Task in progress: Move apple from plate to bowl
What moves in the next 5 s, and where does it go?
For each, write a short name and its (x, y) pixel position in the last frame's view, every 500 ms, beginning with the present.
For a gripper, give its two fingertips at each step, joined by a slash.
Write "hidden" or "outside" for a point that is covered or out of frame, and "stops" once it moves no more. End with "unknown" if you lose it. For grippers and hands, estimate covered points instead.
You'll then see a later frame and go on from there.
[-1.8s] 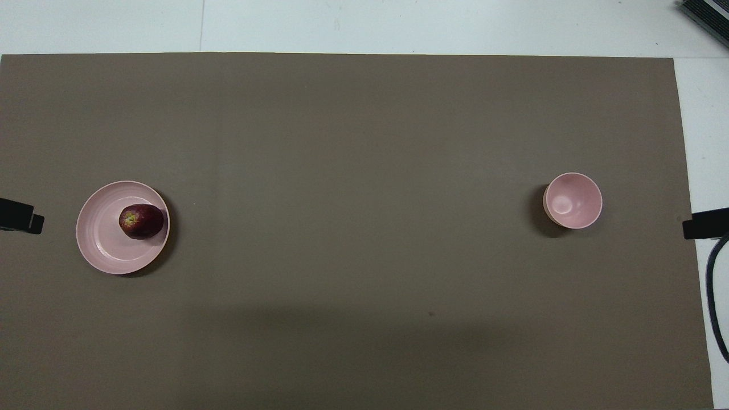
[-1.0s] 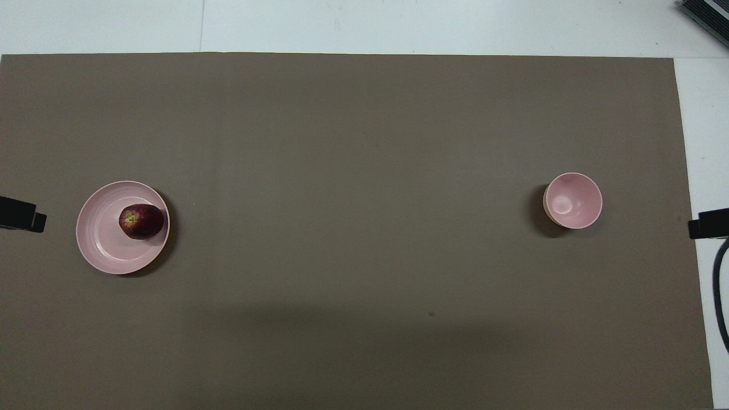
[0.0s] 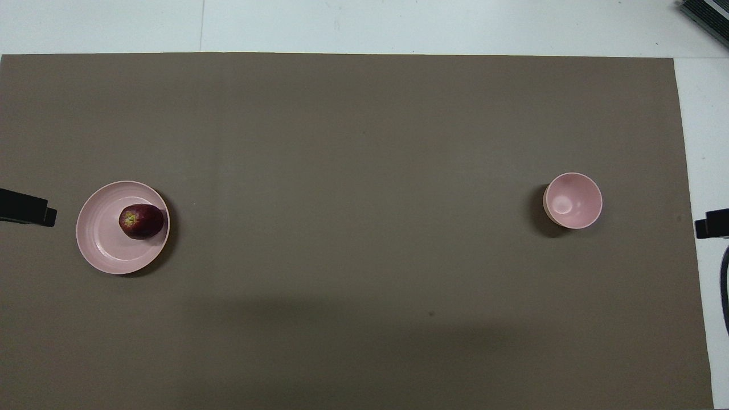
dark red apple: (141, 221) (141, 221) (141, 221) (141, 221) (141, 220) (138, 217) (143, 216) (188, 219) (262, 214) (339, 210) (388, 212)
robot's left gripper: (46, 217)/outside (86, 210)/(24, 207) (127, 205)/(76, 203) (141, 212)/(95, 210) (152, 217)/(109, 216) (149, 217)/(119, 216) (143, 212)/(111, 211) (191, 214)/(163, 216) (266, 210)/(242, 216) (346, 204)/(323, 215) (401, 210)/(376, 221)
robot's right gripper: outside/(703, 230) outside/(703, 231) outside/(694, 232) outside/(708, 238) outside/(677, 253) outside/(676, 253) outside/(676, 253) (713, 257)/(651, 257) (624, 252)/(572, 241) (553, 249)/(511, 217) (499, 242)/(471, 194)

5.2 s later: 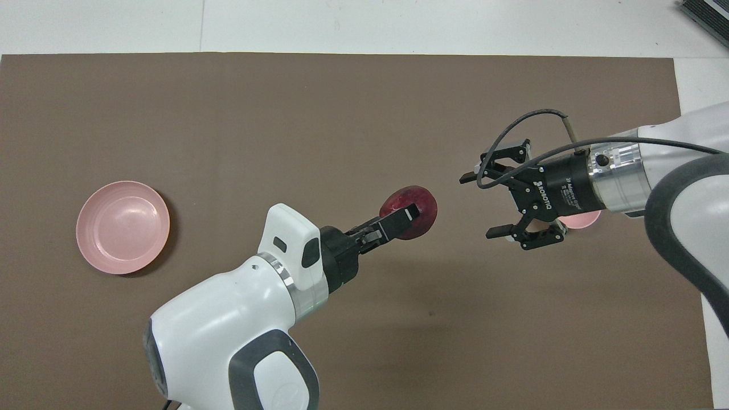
dark red apple: (409, 213) (426, 214) (435, 212) (437, 213) (438, 215) (445, 213) (459, 210) (511, 211) (558, 207) (575, 201) (579, 199)
robot's left gripper: (414, 208)/(388, 219) (432, 210)/(405, 221) (442, 208)/(414, 219) (442, 207)/(414, 218) (445, 209)/(417, 221) (445, 210)/(417, 221) (437, 200)/(401, 218) (404, 205)/(368, 221) (303, 234)/(259, 232) (212, 214)/(163, 212) (108, 188)/(45, 184)
robot's right gripper: (487, 231)/(463, 182) (470, 221)/(448, 170) (452, 229)/(428, 178) (450, 237)/(425, 185) (446, 236)/(424, 194) (446, 237)/(425, 194) (464, 231)/(442, 189) (530, 223)/(498, 197) (580, 207)/(545, 198) (592, 198)/(558, 198) (594, 194)/(560, 196)

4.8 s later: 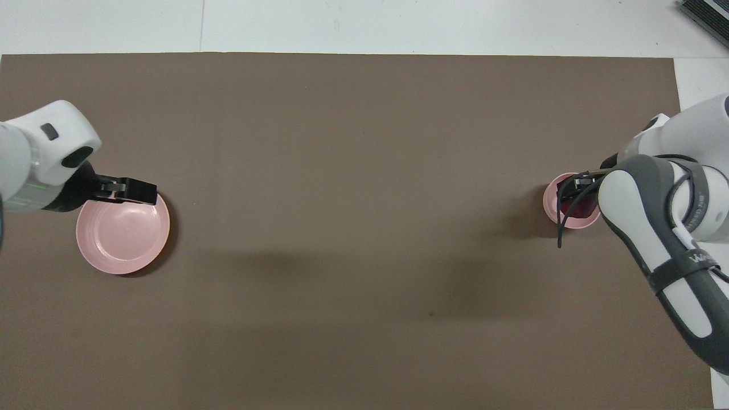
robot's left gripper: (153, 198)/(99, 194) (83, 193)/(15, 189) (61, 206)/outside (62, 206)/outside (58, 206)/outside stops
robot's right gripper: (595, 195)/(561, 196) (596, 193)/(563, 195) (594, 192)/(561, 194) (589, 192)/(556, 194) (588, 193)/(555, 195) (587, 193)/(555, 195) (590, 193)/(554, 195) (592, 193)/(553, 194) (611, 186)/(568, 188) (653, 191)/(601, 193) (721, 200)/(659, 201)

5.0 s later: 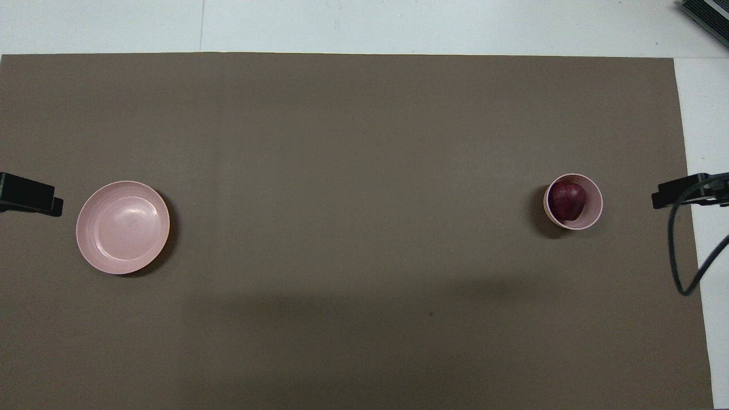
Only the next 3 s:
robot's right gripper: (721, 200)/(658, 201) outside/(682, 200) outside/(709, 217) outside/(721, 232) outside/(690, 236) outside/(693, 241) outside/(693, 243)

